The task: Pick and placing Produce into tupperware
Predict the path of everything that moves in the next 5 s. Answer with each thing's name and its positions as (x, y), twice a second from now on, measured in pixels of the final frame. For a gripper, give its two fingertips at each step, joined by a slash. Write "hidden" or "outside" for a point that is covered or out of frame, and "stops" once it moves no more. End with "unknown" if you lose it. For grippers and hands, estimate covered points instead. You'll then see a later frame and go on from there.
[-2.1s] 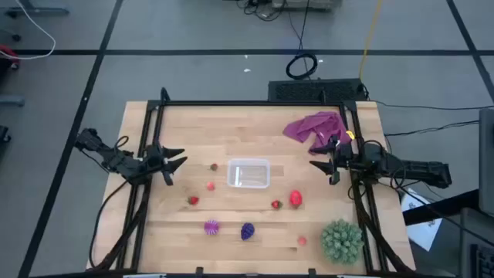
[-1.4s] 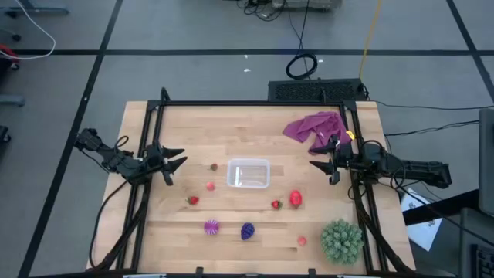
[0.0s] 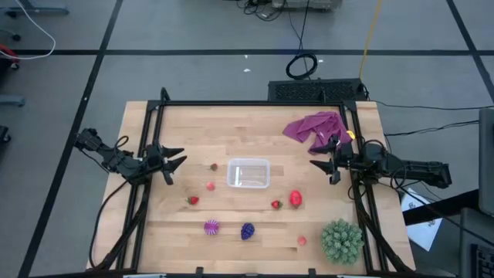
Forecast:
robot's left gripper: (184, 150)/(187, 157) (184, 149)/(187, 156) (172, 138)/(174, 146) (172, 134)/(174, 144) (169, 145)/(171, 153) (169, 141)/(171, 149) stops
robot's right gripper: (308, 163)/(308, 153) (313, 158)/(312, 148) (339, 158)/(335, 146) (321, 145)/(317, 131) (300, 155)/(299, 146) (300, 154)/(301, 145) (294, 180)/(294, 169) (296, 196)/(296, 185) (296, 195)/(297, 184) (298, 192)/(300, 181) (296, 187)/(303, 178)

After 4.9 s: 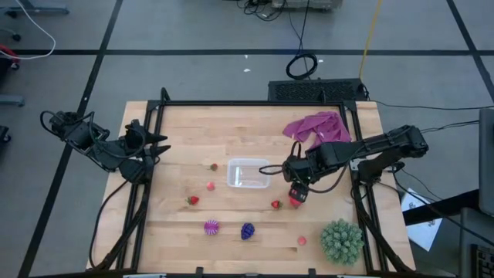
robot's right gripper: (297, 187)/(303, 176) (300, 200)/(309, 193) (293, 200)/(302, 194) stops

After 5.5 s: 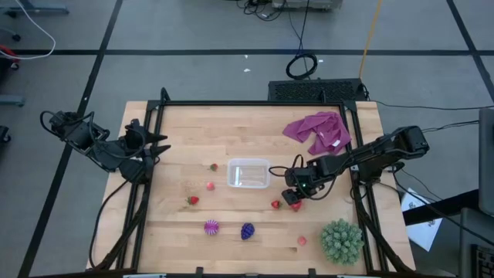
large red strawberry: (296, 202) (303, 195) (303, 192) (294, 189) (275, 175) (255, 155) (245, 157) (250, 162) (255, 168) stops
robot's right gripper: (293, 200)/(302, 196) (301, 194)/(310, 189) (298, 194)/(307, 190) (286, 193)/(294, 188) (263, 177)/(268, 171) (251, 163)/(255, 155) (244, 166)/(249, 156) (251, 171)/(255, 162) (254, 175)/(258, 166) stops

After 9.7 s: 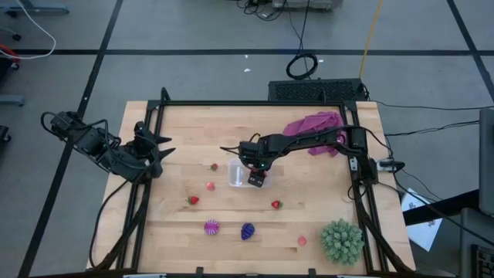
robot's right gripper: (255, 177)/(259, 168) (252, 177)/(256, 167) (249, 178)/(253, 169) (250, 179)/(253, 170) (249, 179)/(252, 170) (249, 179)/(252, 170) (249, 180)/(252, 171) (249, 180)/(252, 171) (249, 180)/(252, 171) (249, 180)/(252, 171) (245, 179)/(248, 170)

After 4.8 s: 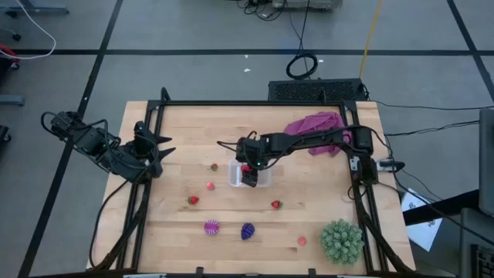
robot's right gripper: (244, 178)/(248, 168) (245, 178)/(248, 169) (245, 178)/(249, 169) (247, 177)/(251, 167) (247, 178)/(252, 165) (250, 176)/(255, 161) (258, 177)/(264, 162) (263, 178)/(268, 163) (262, 180)/(266, 164) (264, 183)/(268, 168) (268, 183)/(272, 167)

